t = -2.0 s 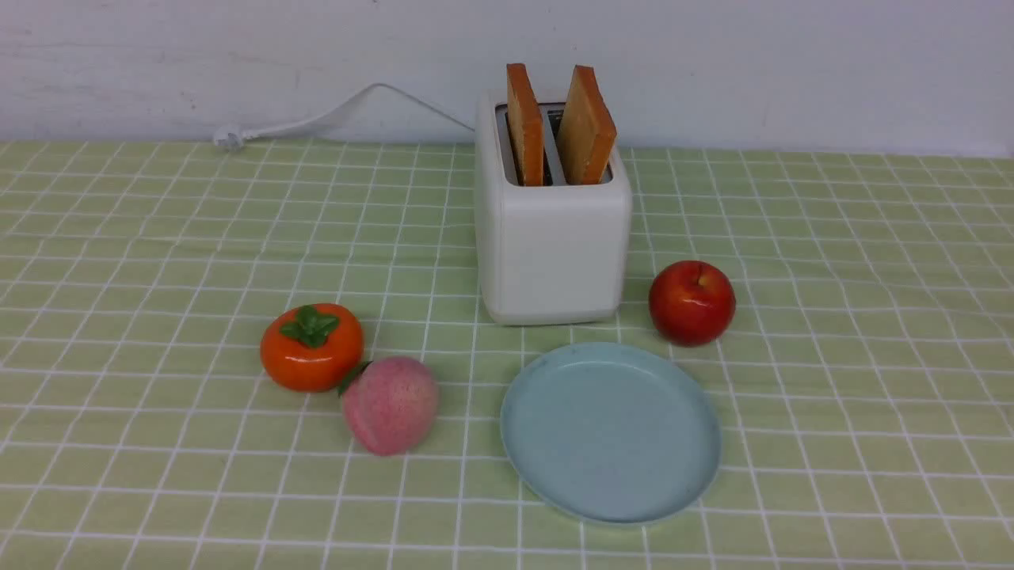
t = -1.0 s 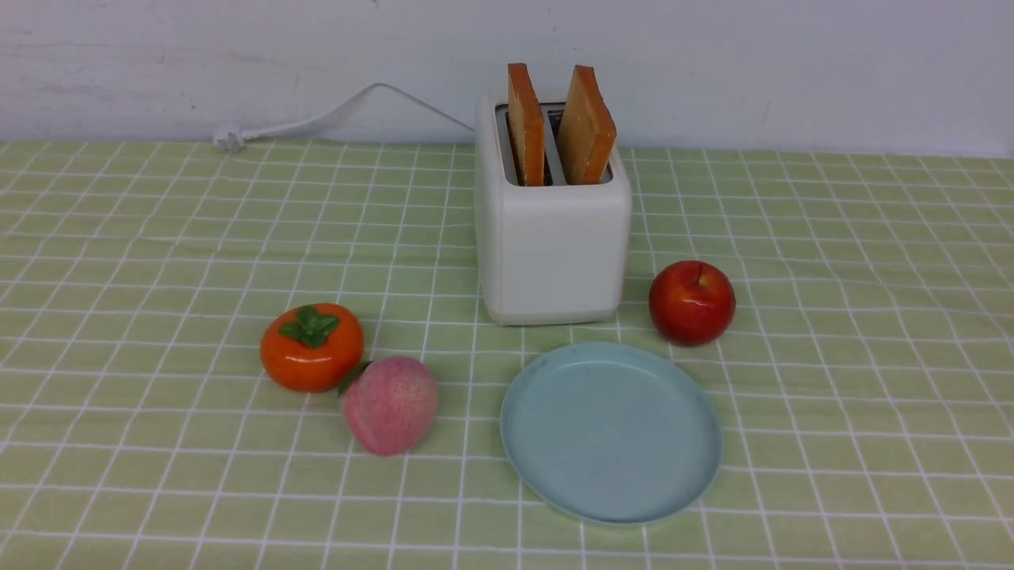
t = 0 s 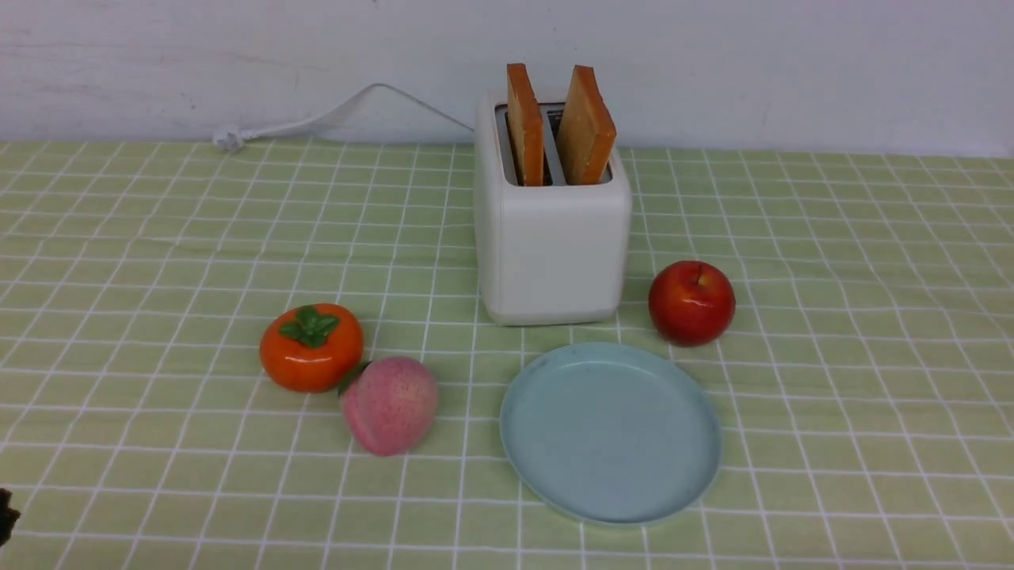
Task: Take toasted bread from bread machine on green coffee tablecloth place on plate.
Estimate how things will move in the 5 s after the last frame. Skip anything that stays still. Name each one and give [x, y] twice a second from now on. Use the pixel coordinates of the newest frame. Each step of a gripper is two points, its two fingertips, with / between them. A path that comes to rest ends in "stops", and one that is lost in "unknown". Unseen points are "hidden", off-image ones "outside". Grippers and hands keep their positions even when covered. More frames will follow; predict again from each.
toast slice: [526, 135] [526, 135] [526, 135] [526, 135] [526, 135] [528, 134] [532, 134] [535, 133] [546, 66] [556, 0] [603, 239]
robot's left gripper: outside [73, 474]/[73, 474] [216, 250]/[216, 250] [500, 137]/[500, 137] [535, 126]/[535, 126] [516, 139]/[517, 139] [524, 129]/[587, 125] [524, 110]/[577, 106] [535, 120]/[548, 119] outside [604, 258]/[617, 258]
robot's right gripper: outside outside outside [970, 390]/[976, 389] [975, 417]/[983, 415] [971, 427]/[979, 425] [965, 371]/[973, 369] [963, 356]/[971, 354] [963, 356]/[971, 354] [985, 335]/[994, 333] outside

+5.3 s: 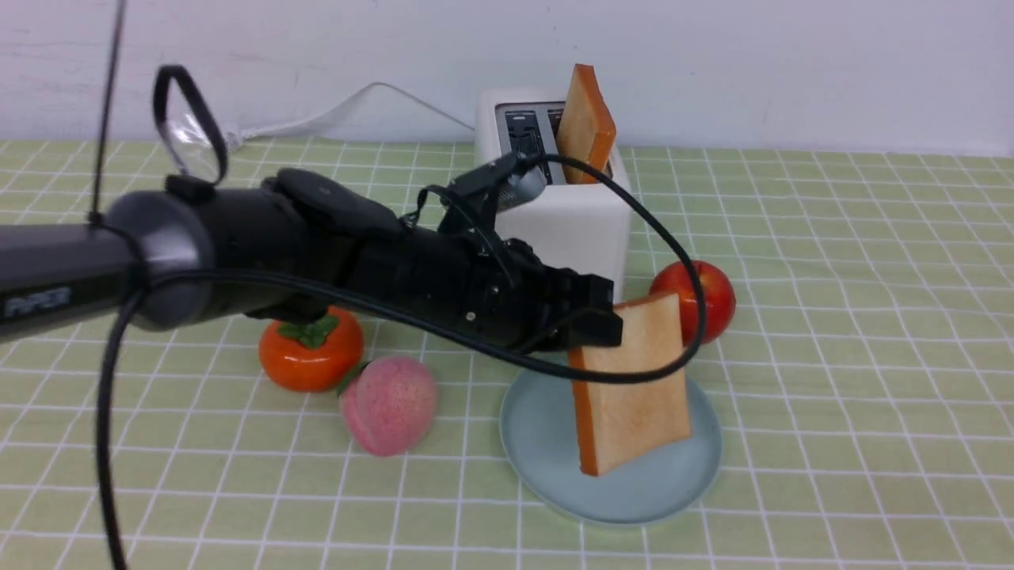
toast slice: [631, 383] [633, 390] [622, 390] [623, 402] [635, 422] [630, 430] [621, 435] stops
robot's left gripper: [604, 333]/[616, 332] [622, 341]/[634, 340] [581, 340]/[624, 344] [591, 340]/[598, 341] [600, 356]/[607, 356] [564, 340]/[628, 343] [537, 281]/[537, 281] [228, 378]/[228, 378] [191, 473]/[191, 473] stops
robot's right gripper: outside outside outside outside outside outside outside [731, 278]/[742, 275] [603, 117]/[665, 111] [574, 134]/[618, 127] [587, 127]/[603, 125]

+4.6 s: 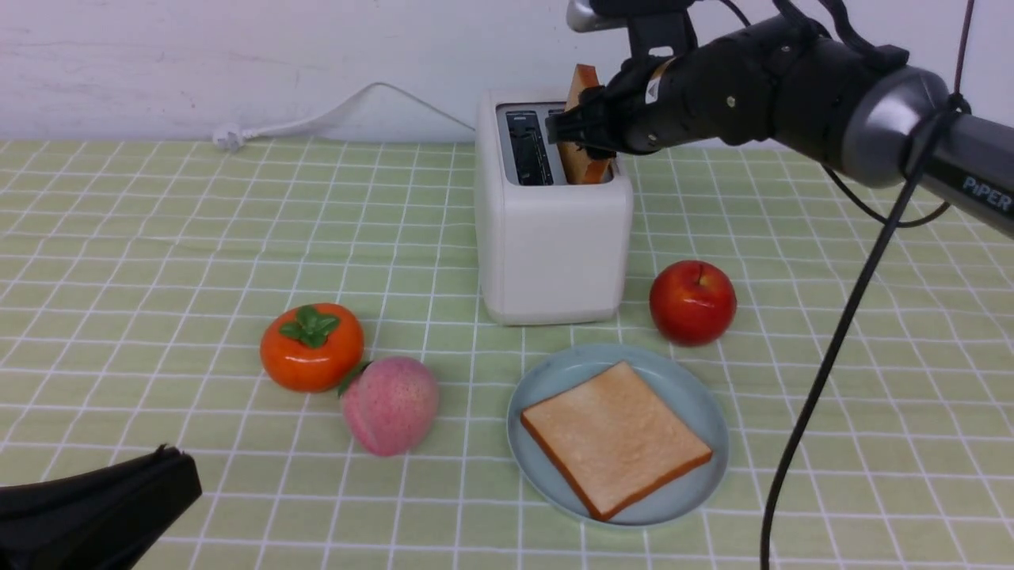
toast slice: [585, 135] [583, 127] [732, 140] [646, 340] [595, 398] [618, 430] [624, 439] stops
robot's left gripper: [190, 470]/[190, 470] [190, 470]/[190, 470] [191, 473]/[191, 473] [202, 490]/[202, 490] [202, 490]/[202, 491] [201, 489]/[203, 491] [201, 488]/[202, 489] [201, 486]/[204, 489] stops
robot's right gripper: [579, 131]/[613, 126] [588, 113]/[604, 112] outside [661, 351]/[676, 346] [611, 350]/[623, 352] [639, 362]/[693, 359] [956, 270]/[988, 262] outside outside outside outside

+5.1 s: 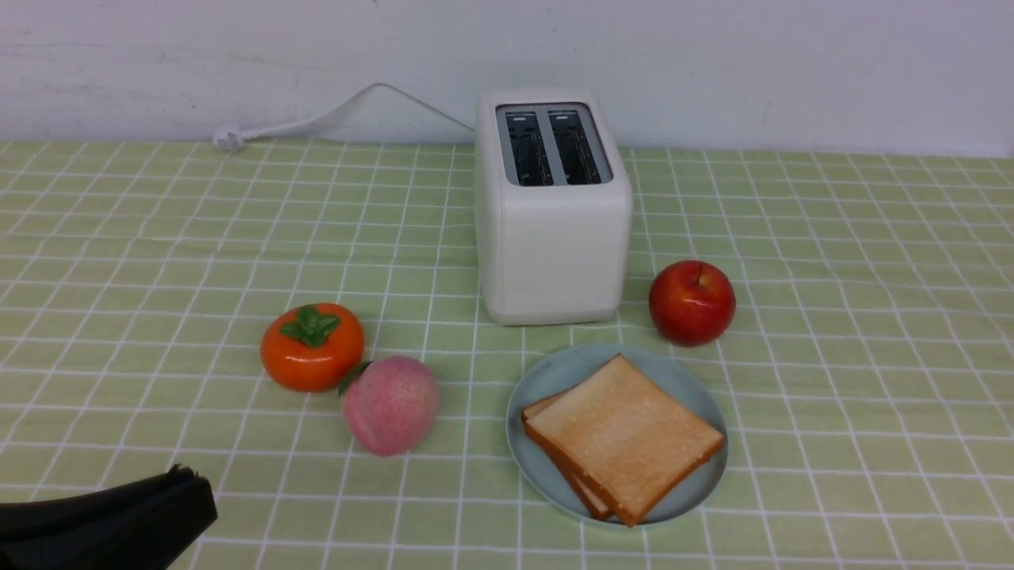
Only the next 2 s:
robot's left gripper: [201, 490]/[208, 495] [200, 489]/[209, 496] [57, 435]/[57, 435] outside outside

